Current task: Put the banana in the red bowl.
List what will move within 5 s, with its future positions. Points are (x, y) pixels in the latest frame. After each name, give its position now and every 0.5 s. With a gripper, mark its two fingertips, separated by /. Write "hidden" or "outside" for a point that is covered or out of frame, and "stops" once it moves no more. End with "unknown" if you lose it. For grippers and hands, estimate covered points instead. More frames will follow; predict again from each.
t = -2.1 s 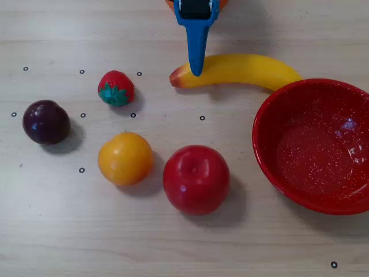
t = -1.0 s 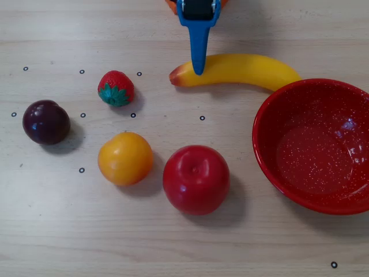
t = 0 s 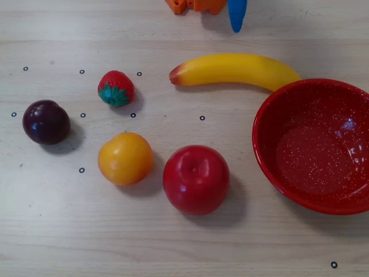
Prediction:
yellow banana: (240, 72) (240, 72) (240, 72) (240, 72) (240, 72) (240, 72) (240, 72) (240, 72) (240, 72) (239, 74) (238, 79)
blue robot gripper: (236, 32)/(236, 31) (239, 48)/(242, 24) (251, 73)/(255, 29) (251, 90)/(258, 38) (243, 101)/(252, 46) (238, 111)/(249, 53) (242, 113)/(251, 54) (235, 106)/(250, 52) (234, 106)/(250, 53) (235, 104)/(249, 57) (237, 102)/(249, 63)

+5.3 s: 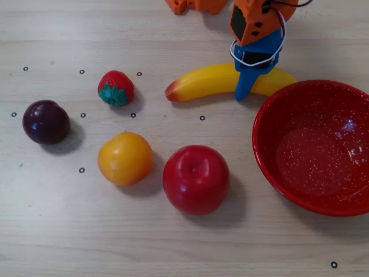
yellow banana: (237, 82) (233, 75) (225, 61) (218, 44) (221, 38) (233, 32) (251, 27) (269, 22) (301, 42) (326, 77) (329, 109)
blue robot gripper: (239, 100)/(248, 67) (234, 93)/(244, 60) (225, 79)/(237, 47) (217, 61)/(231, 31) (219, 55)/(233, 25) (232, 51)/(241, 20) (250, 49)/(250, 17) (268, 47)/(259, 13) (307, 67)/(282, 35) (343, 97)/(303, 75) (344, 127)/(303, 115)

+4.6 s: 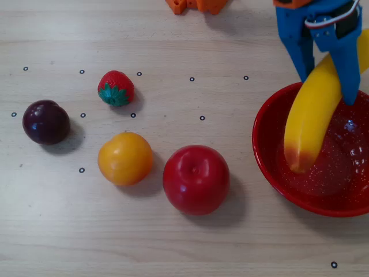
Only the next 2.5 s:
yellow banana: (330, 84) (328, 115) (326, 119) (325, 119) (329, 121) (331, 122)
blue robot gripper: (349, 104)/(307, 84) (342, 132)/(302, 123) (312, 120)/(301, 118) (254, 82)/(251, 80) (211, 72)/(211, 70) (196, 75)/(196, 73)

